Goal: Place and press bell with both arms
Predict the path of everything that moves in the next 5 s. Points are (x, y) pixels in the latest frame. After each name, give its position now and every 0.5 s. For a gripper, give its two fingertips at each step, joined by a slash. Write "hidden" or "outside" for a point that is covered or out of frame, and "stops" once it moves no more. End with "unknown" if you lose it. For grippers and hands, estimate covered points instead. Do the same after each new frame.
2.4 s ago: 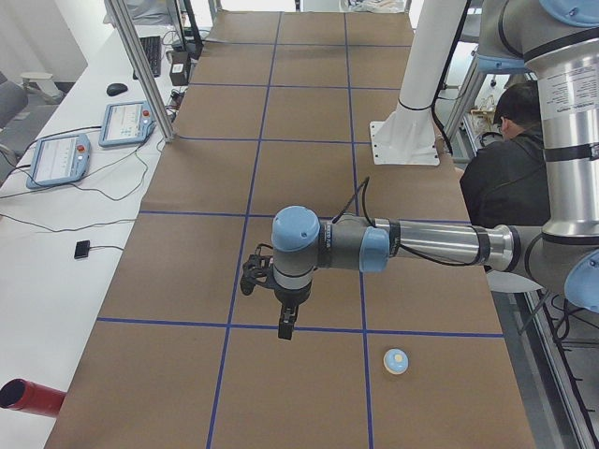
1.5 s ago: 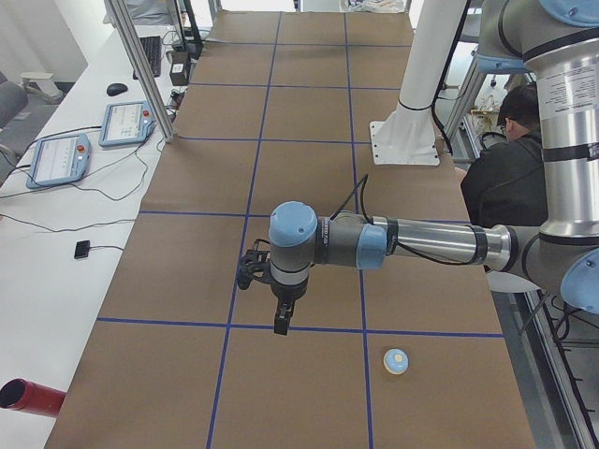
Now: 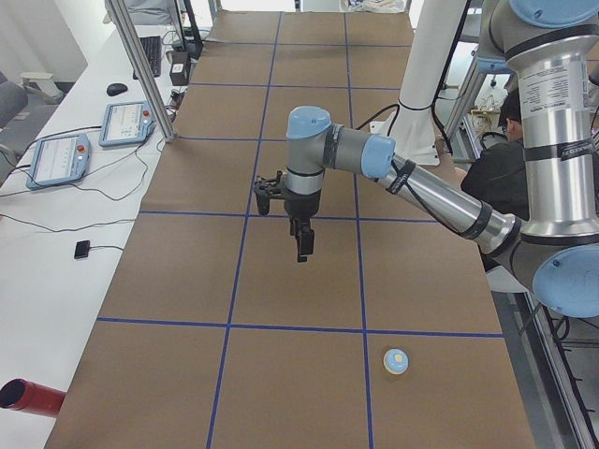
robot's left gripper: (305, 256)/(297, 233) (324, 244)/(303, 231) (342, 259)/(314, 254) (369, 302)/(338, 304) (393, 325)/(362, 331) (405, 338)/(375, 346) (408, 350)/(378, 357) (413, 352)/(383, 360) (416, 353)/(386, 360) (418, 360)/(388, 368) (418, 365)/(394, 371)

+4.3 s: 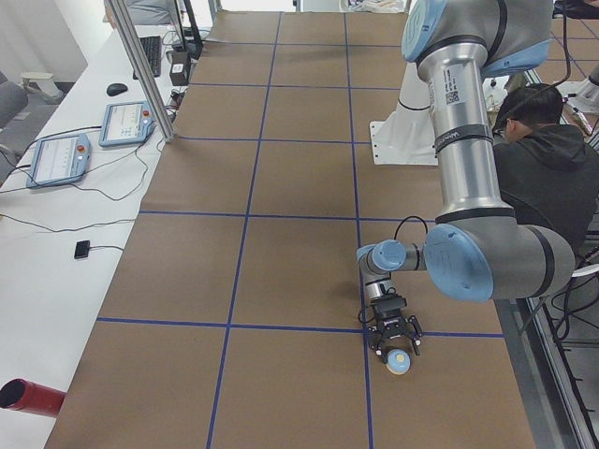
blue and white bell: (398, 361) (401, 362) (403, 359) (389, 325) (375, 291) (342, 253) (282, 209) (254, 178) (254, 160) (254, 141) (256, 134)
robot's left gripper: (417, 357)/(387, 365) (419, 363)/(390, 370) (421, 373)/(400, 378) (432, 369)/(409, 374) (421, 318)/(398, 323) (347, 259)/(327, 260) (285, 216)/(272, 214) (232, 188)/(227, 183) (218, 161)/(220, 151) (244, 141)/(248, 131) (250, 136)/(254, 126)

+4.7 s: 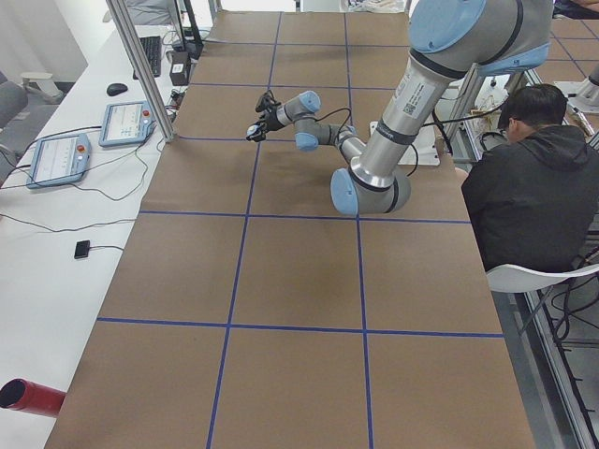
blue and white bell: (255, 133) (257, 134) (260, 136) (262, 137) (264, 138) (266, 139) hidden (267, 139) stops
robot's left gripper: (249, 137)/(253, 127) (250, 137)/(254, 127) (252, 141)/(257, 132) (255, 141)/(259, 131) (258, 140)/(264, 126) (247, 130)/(254, 116) (226, 153)/(234, 138) (223, 216)/(234, 199) (254, 272)/(266, 251) (279, 292)/(291, 268) (281, 292)/(294, 268)
robot's right gripper: (296, 10)/(294, 4) (296, 12)/(293, 6) (296, 12)/(293, 6) (293, 13)/(291, 7) (293, 13)/(291, 7) (289, 14)/(287, 8) (273, 35)/(274, 28) (265, 69)/(268, 59) (268, 94)/(269, 91) (267, 114)/(267, 114) (266, 122)/(266, 122)

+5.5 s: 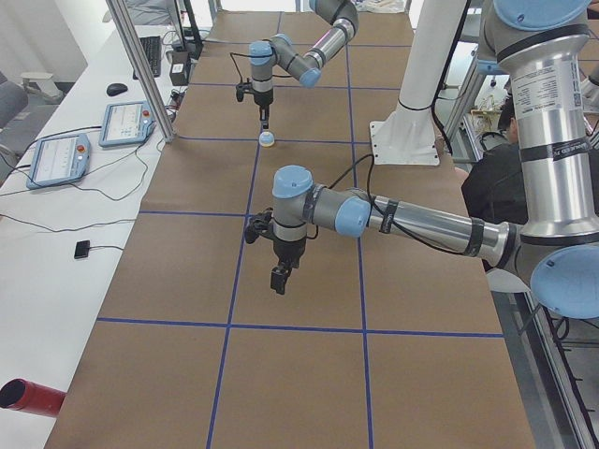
robot's left gripper: (281, 292)/(294, 268) (281, 292)/(294, 268) (281, 292)/(295, 268) (281, 292)/(294, 268) (281, 292)/(294, 268) (281, 292)/(294, 268) (280, 294)/(294, 270) (273, 311)/(290, 286) (274, 318)/(289, 290) (277, 325)/(290, 294) (289, 341)/(298, 307)
robot's right gripper: (266, 129)/(266, 129) (265, 133)/(265, 133) (265, 133)/(265, 133) (266, 134)/(266, 134) (267, 134)/(267, 134) (266, 133)/(266, 133) (264, 111)/(264, 111) (267, 77)/(267, 77) (269, 53)/(268, 48) (278, 24)/(275, 16) (294, 14)/(291, 7)

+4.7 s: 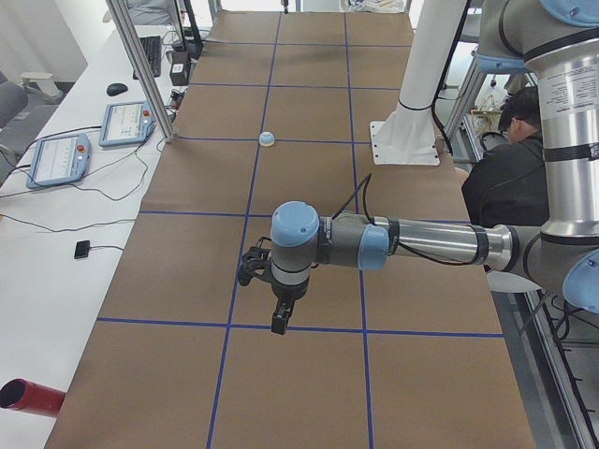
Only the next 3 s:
robot's left gripper: (281, 330)/(293, 298) (289, 344)/(298, 310) (272, 350)/(282, 315) (265, 346)/(276, 312) (264, 338)/(273, 304) stops
robot's right gripper: (285, 17)/(282, 10) (298, 15)/(295, 8) (305, 15)/(303, 8) stops

